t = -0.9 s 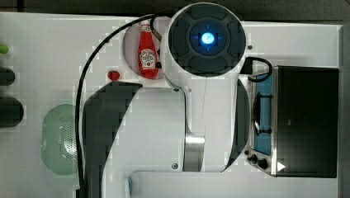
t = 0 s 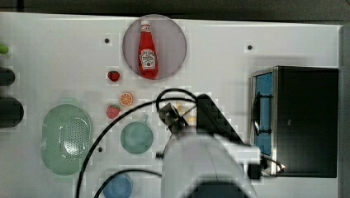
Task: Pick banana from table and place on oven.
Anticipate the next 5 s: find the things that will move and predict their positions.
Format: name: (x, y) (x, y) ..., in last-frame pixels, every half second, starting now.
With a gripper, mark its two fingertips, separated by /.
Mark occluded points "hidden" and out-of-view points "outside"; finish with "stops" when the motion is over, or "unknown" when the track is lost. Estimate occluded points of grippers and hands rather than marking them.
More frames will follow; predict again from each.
peeled yellow toy banana: (181, 117) (181, 117) (182, 118) (182, 120) (179, 121) (177, 122) (177, 103) (237, 106) (282, 121) (312, 131) hidden
gripper: (198, 149)/(174, 117) (194, 137)/(179, 114) (193, 134)/(181, 114) (190, 125)/(181, 110) (184, 125)/(180, 119) (183, 124)/(178, 117) (193, 103)/(185, 92) (252, 109)/(246, 96) (316, 123)/(311, 112) (338, 136)/(330, 127) (335, 135)/(310, 115)

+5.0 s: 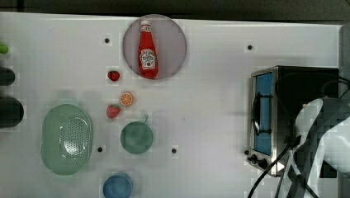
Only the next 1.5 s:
gripper: (335, 135)/(312, 116) (321, 130)/(295, 111) (257, 88)/(230, 66) (190, 112)/(160, 86)

